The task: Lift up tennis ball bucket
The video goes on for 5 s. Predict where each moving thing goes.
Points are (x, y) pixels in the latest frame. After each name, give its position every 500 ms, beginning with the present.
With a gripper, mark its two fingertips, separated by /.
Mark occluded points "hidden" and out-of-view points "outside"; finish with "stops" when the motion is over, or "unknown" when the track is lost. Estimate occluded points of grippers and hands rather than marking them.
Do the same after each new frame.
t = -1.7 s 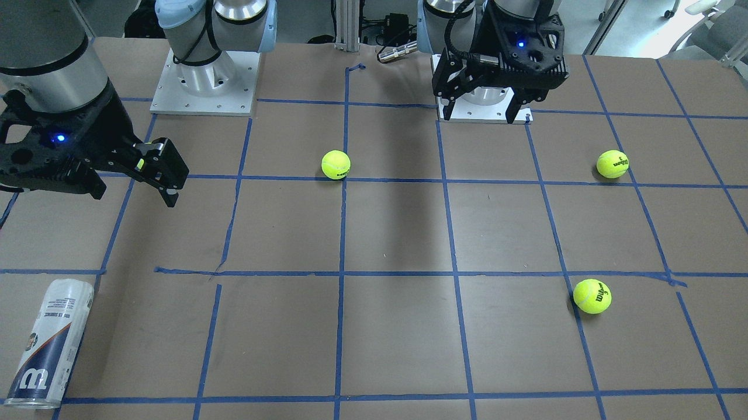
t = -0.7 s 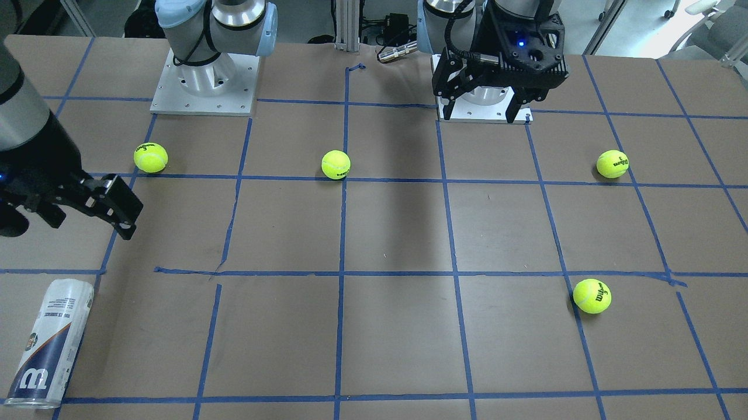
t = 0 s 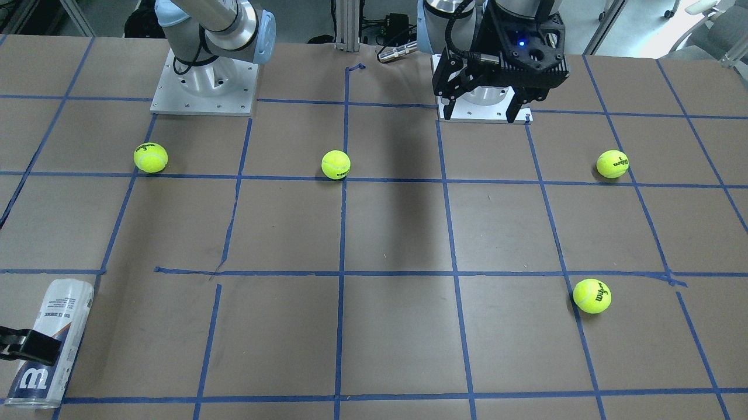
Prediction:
clear tennis ball can: (50, 342) (50, 342) (50, 342) (50, 341) (49, 341) (55, 339) (97, 336) (175, 332) (254, 328) (286, 315) (318, 301)
robot's right gripper: (53, 358)/outside (50, 383)/outside (48, 390)/outside (59, 391)/(7, 391) (58, 392)/(16, 392) (59, 389)/(15, 393) (113, 382)/(67, 397) (228, 360)/(189, 387) (305, 331)/(286, 368) (346, 305)/(345, 340) (368, 286)/(375, 317)

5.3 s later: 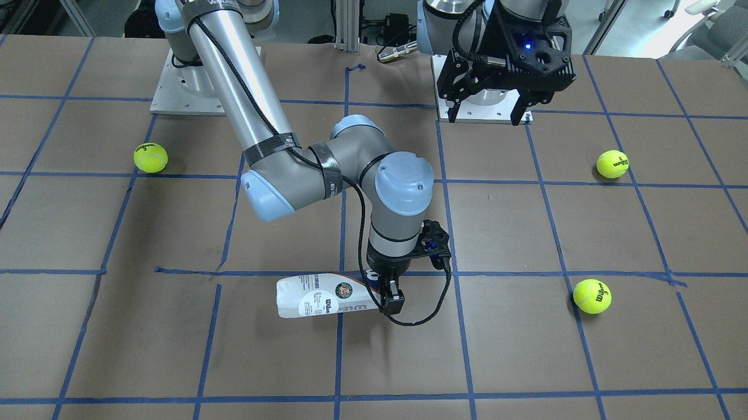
clear tennis ball can: (334, 294) (339, 286) (345, 278) (349, 275) (352, 278) (356, 280) (355, 294) (354, 310) (353, 322) (352, 318) (352, 315)
robot's left gripper: (510, 123)/(453, 121) (511, 124)/(453, 121) (511, 123)/(454, 120) (512, 123)/(455, 121) (513, 123)/(456, 121) (513, 123)/(456, 121) (513, 123)/(456, 121) (515, 135)/(461, 133) (481, 193)/(434, 187) (454, 280)/(414, 276) (429, 322)/(394, 321)
robot's right gripper: (376, 278)/(383, 308) (384, 269)/(390, 298) (389, 262)/(394, 292) (391, 257)/(395, 287) (399, 254)/(401, 284) (394, 257)/(392, 294) (379, 264)/(370, 307) (295, 276)/(266, 322) (236, 229)/(190, 272) (215, 208)/(159, 242) (209, 209)/(149, 238)

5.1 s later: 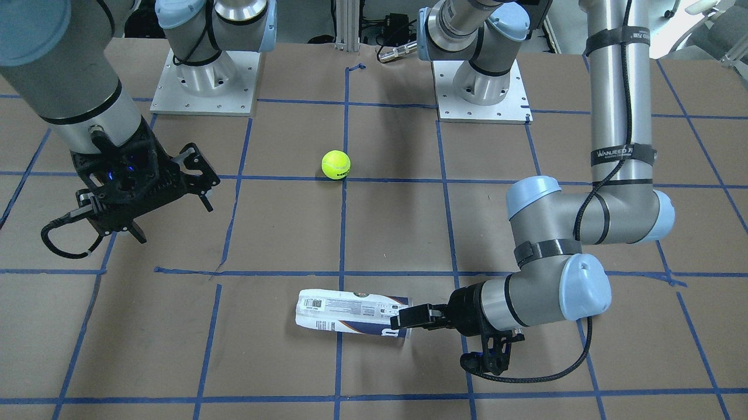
clear tennis ball can: (352, 314) (352, 310) (352, 306) (350, 300) (348, 289) (370, 293) (393, 298) (410, 307) (416, 323) (419, 320) (421, 317)
robot's left gripper: (425, 324)/(391, 324) (415, 318)/(385, 319) (394, 316)/(384, 316) (382, 309)/(378, 310) (362, 289)/(360, 289) (369, 276)/(366, 276) (390, 285)/(387, 286) (394, 300)/(390, 301) (395, 316)/(392, 316) (390, 316)/(385, 316) (413, 311)/(369, 313)
robot's right gripper: (208, 209)/(147, 237) (194, 203)/(128, 219) (192, 188)/(126, 196) (191, 181)/(125, 185) (195, 176)/(131, 175) (199, 173)/(136, 170) stops

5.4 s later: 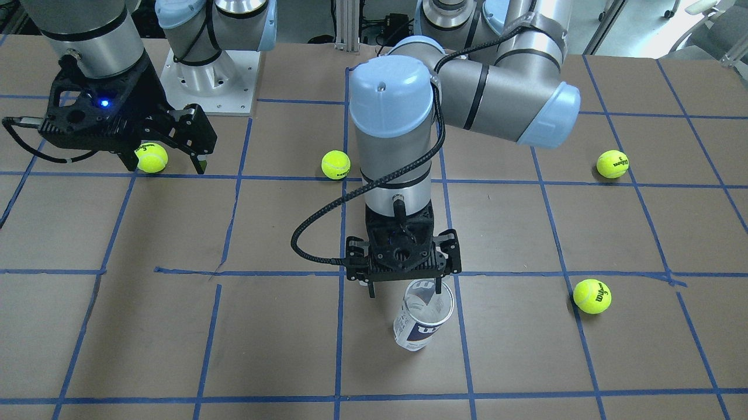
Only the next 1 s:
robot's left gripper: (434, 289)/(375, 293) (449, 206)/(386, 208) (495, 133)/(433, 135)

